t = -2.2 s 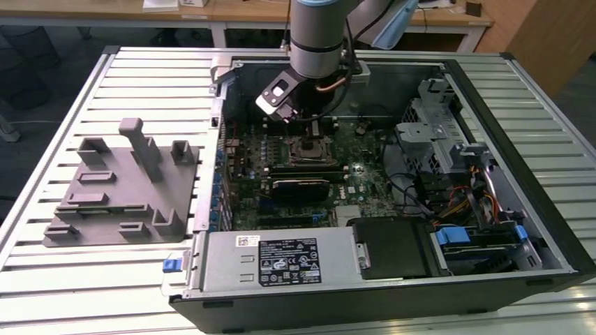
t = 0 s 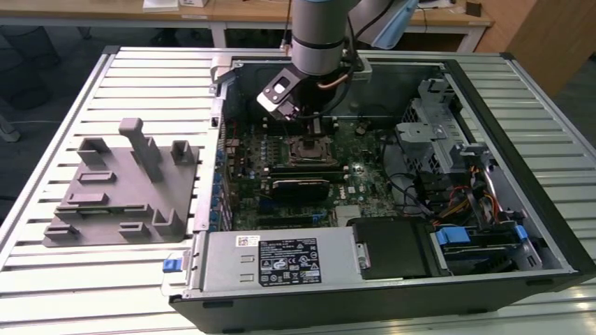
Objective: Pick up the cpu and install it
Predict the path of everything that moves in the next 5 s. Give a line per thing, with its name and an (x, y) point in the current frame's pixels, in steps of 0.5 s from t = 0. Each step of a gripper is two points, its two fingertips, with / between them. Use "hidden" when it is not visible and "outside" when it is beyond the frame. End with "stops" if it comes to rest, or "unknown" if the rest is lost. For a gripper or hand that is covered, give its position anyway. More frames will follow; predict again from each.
black robot gripper: (308, 146)/(312, 140) (309, 143)/(312, 137) (309, 141)/(313, 135) (310, 138)/(313, 133) (310, 135)/(314, 130) (310, 131)/(314, 127) (311, 127)/(314, 123) (311, 123)/(314, 120) stops

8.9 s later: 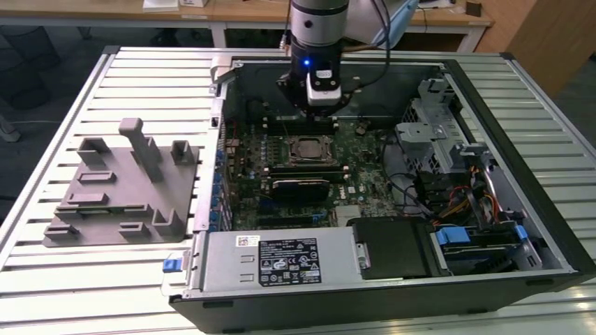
black robot gripper: (313, 126)/(309, 124) (313, 126)/(309, 124) (312, 126)/(309, 125) (312, 127)/(309, 126) (312, 127)/(308, 126) (312, 128)/(308, 127) (312, 129)/(308, 128) (312, 129)/(308, 129) (311, 129)/(308, 129) (307, 129)/(303, 129) (300, 129)/(296, 129)

